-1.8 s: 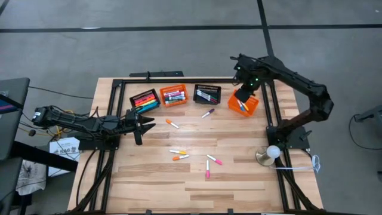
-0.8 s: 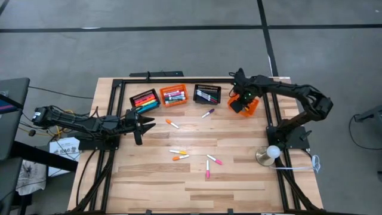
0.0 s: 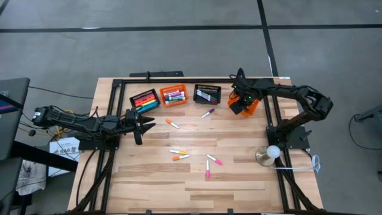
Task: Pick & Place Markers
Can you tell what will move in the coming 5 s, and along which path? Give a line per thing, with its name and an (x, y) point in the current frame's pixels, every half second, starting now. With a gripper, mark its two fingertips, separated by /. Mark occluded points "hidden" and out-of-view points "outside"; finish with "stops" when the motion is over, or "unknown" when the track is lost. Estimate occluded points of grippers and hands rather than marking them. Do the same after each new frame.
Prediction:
robot's right gripper: (241, 106)/(242, 105) (238, 104)/(240, 102) (227, 98)/(228, 97) (221, 126)/(221, 125) (214, 151)/(214, 149) (214, 166)/(214, 164) (215, 163)/(215, 159) (216, 163)/(217, 158) (216, 163)/(216, 158) (215, 159)/(216, 156) (215, 157)/(216, 156)

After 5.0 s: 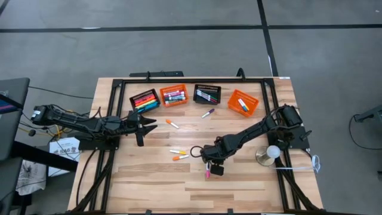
white marker with pink cap: hidden hidden hidden (220, 125) hidden hidden hidden hidden (240, 106) stops
robot's right gripper: (215, 157)/(216, 156) (216, 150)/(216, 149) (218, 139)/(218, 138) (229, 121)/(230, 120) (242, 102)/(243, 101) (243, 101)/(244, 100) (242, 104)/(243, 103) (242, 104)/(243, 103) (242, 105)/(244, 103) (237, 99)/(238, 98) (240, 98)/(240, 98)

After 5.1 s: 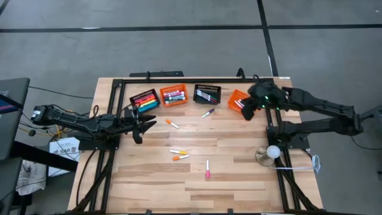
robot's left gripper: (156, 117)/(157, 122) (166, 119)/(167, 125) (190, 120)/(190, 126) (193, 115)/(194, 120) (186, 113)/(189, 114) (184, 109)/(187, 107) (173, 115)/(176, 112) (173, 124)/(176, 121) (173, 129)/(177, 125) (171, 129)/(174, 125) (170, 132)/(173, 128)
robot's right gripper: (241, 101)/(241, 101) (240, 108)/(240, 108) (240, 112)/(240, 112) (240, 115)/(240, 115) stops

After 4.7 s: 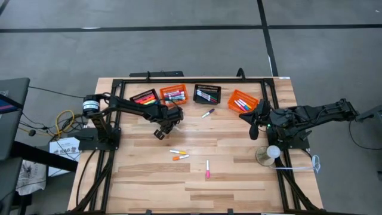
white marker with orange cap: (174, 126) (169, 129) (164, 131) stops
robot's left gripper: (170, 131)/(174, 127) (167, 134)/(170, 130) (160, 139)/(164, 136) (157, 137)/(162, 135) (157, 133)/(162, 132) (159, 131)/(164, 130) (159, 131)/(164, 131) (161, 128)/(165, 128) (161, 132)/(166, 132) (160, 135)/(165, 134) (162, 136)/(163, 136)

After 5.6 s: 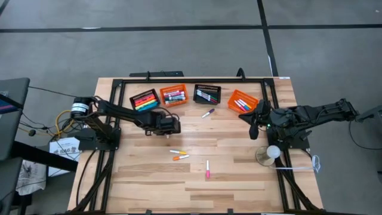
white marker with orange cap: (167, 131) (173, 130) (178, 129) (180, 129) (180, 129) (180, 130) hidden hidden hidden hidden (192, 106)
robot's left gripper: (167, 131)/(169, 131) (183, 124)/(183, 124) (179, 127)/(182, 127) (183, 125)/(191, 128) (179, 127)/(186, 131) (177, 132)/(184, 135) (176, 133)/(179, 134) (176, 132)/(177, 133) (176, 127)/(177, 128) (185, 123)/(187, 124) (190, 112)/(191, 113)
robot's right gripper: (239, 116)/(239, 116) (232, 121)/(232, 121) (228, 121)/(228, 121) (228, 122)/(228, 122) (228, 121)/(228, 121) (228, 119)/(228, 119) (228, 119)/(228, 119) (228, 119)/(228, 119) (228, 120)/(228, 119) (220, 123)/(220, 122) (203, 114)/(204, 110)

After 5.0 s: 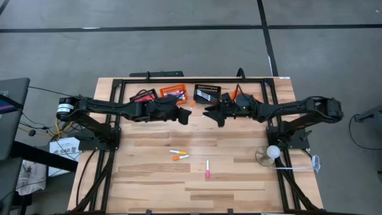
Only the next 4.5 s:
white marker with orange cap: (192, 106) (193, 105) (194, 105) (194, 105) (194, 105) (194, 105) (195, 104) (199, 102) (214, 97) hidden
robot's right gripper: (203, 114)/(204, 110) (198, 105)/(199, 101) (196, 103)/(197, 100) (194, 106)/(195, 102) (188, 105)/(189, 101) (189, 104)/(190, 100) (189, 102)/(189, 101) (190, 99)/(190, 99) (217, 90)/(217, 89) (238, 102)/(239, 101)

